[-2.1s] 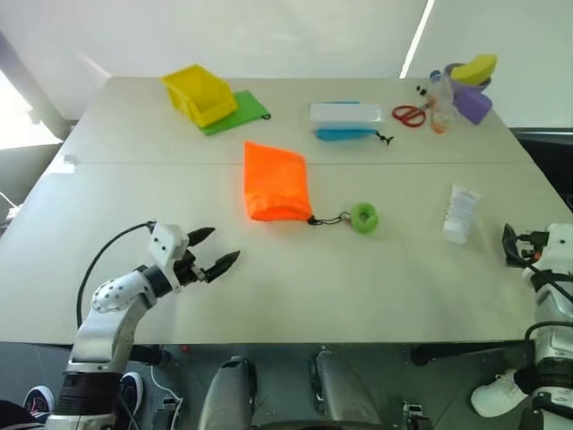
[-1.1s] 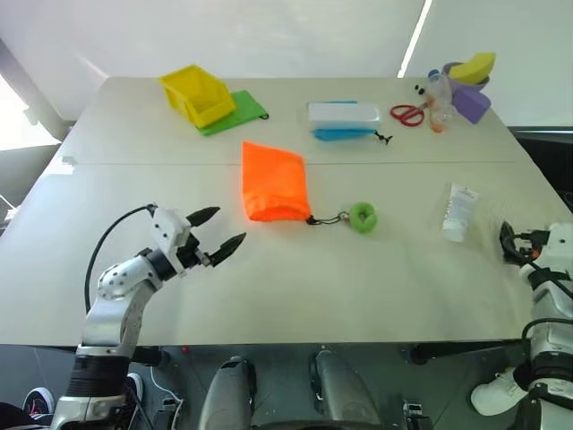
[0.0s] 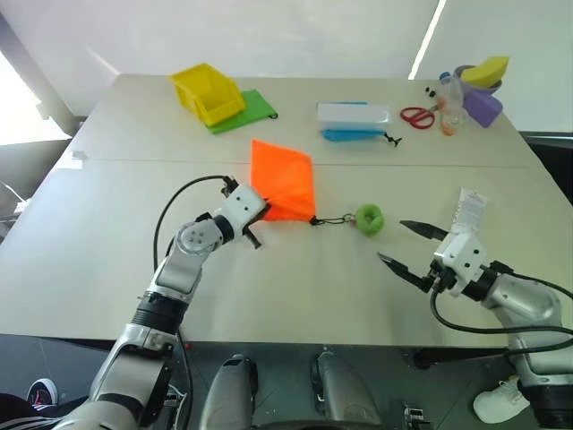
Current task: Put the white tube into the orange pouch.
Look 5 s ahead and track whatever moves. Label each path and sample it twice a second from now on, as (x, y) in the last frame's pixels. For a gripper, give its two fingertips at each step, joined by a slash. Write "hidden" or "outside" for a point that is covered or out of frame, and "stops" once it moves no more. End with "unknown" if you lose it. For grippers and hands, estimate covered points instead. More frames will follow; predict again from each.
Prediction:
orange drawstring pouch: (282, 184) (268, 195) (263, 204) (261, 205) (262, 205) (263, 206) (261, 205) (261, 205) (260, 204) stops
white tube: (466, 217) (466, 217) (466, 217) (467, 216) (458, 214) (392, 225) (315, 271) (303, 254) (307, 250) (300, 256) (291, 236)
green pull ring: (369, 219) (357, 218) (354, 217) (354, 217) (354, 217) (354, 217) (354, 217) (354, 217) (354, 217) (352, 217) (349, 217)
left gripper: (269, 202)/(271, 206) (255, 220)/(259, 223) (267, 238)/(271, 240) stops
right gripper: (399, 221)/(377, 253) (412, 216)/(387, 244) (438, 212)/(411, 231) (461, 222)/(445, 224) (459, 232)/(442, 235) (417, 242)/(395, 256) (341, 280)/(329, 305) (323, 259)/(309, 280) (329, 254)/(315, 276) (316, 258)/(304, 281) (309, 239)/(296, 260)

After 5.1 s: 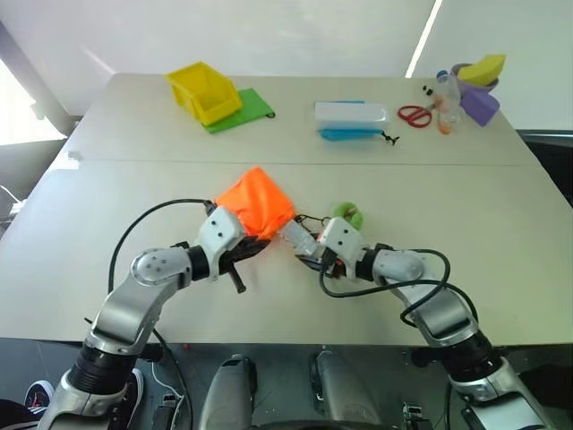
orange drawstring pouch: (255, 205) (248, 209) (240, 213) (239, 214) (240, 215) (242, 216) (242, 215) (242, 216) (243, 216) (245, 216) (251, 221)
white tube: (289, 232) (268, 228) (254, 226) (252, 227) (252, 228) (253, 228) (252, 228) (252, 228) (253, 228) (255, 228) hidden
green pull ring: (348, 217) (344, 217) (341, 217) (339, 217) (339, 217) (339, 217) (339, 217) (339, 217) (341, 219) (346, 226) (356, 232)
left gripper: (267, 238)/(271, 240) (266, 244)/(271, 246) (263, 248)/(268, 250) (263, 250)/(267, 251) (261, 252)/(265, 254) (256, 252)/(261, 254) (255, 250)/(259, 251) (257, 250)/(261, 250) (258, 250)/(262, 251) (258, 253)/(262, 254) (265, 241)/(273, 251)
right gripper: (308, 235)/(295, 255) (286, 233)/(275, 252) (273, 233)/(264, 250) (276, 232)/(259, 260) (289, 227)/(270, 263) (298, 215)/(280, 250) (302, 205)/(282, 237) (323, 204)/(304, 235) (344, 206)/(328, 230) (347, 222)/(340, 231) (358, 229)/(351, 238)

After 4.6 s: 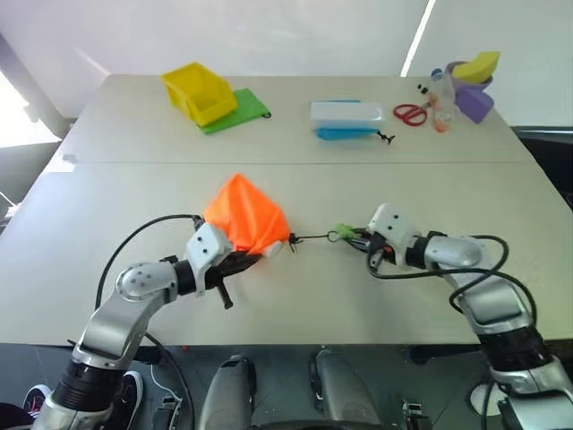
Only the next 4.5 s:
orange drawstring pouch: (245, 216) (252, 223) (258, 230) (257, 232) (257, 232) (257, 232) (254, 232) (252, 230) (249, 228) (249, 226)
green pull ring: (349, 232) (358, 232) (367, 232) (362, 232) (360, 230) (359, 229) (360, 227) (368, 219) (376, 212) (380, 211)
left gripper: (258, 254)/(262, 255) (267, 238)/(276, 250) (277, 223)/(289, 245) (301, 224)/(311, 245) (314, 231)/(319, 252) (316, 239)/(318, 255) (314, 248)/(315, 254) (300, 252)/(301, 263) (287, 256)/(287, 271) (285, 248)/(285, 279)
right gripper: (351, 229)/(344, 238) (360, 229)/(353, 238) (369, 228)/(362, 237) (365, 229)/(357, 237) (362, 227)/(356, 236) (362, 225)/(355, 234) (363, 223)/(355, 232) (370, 217)/(363, 226) (377, 212)/(370, 220) (388, 202)/(371, 219)

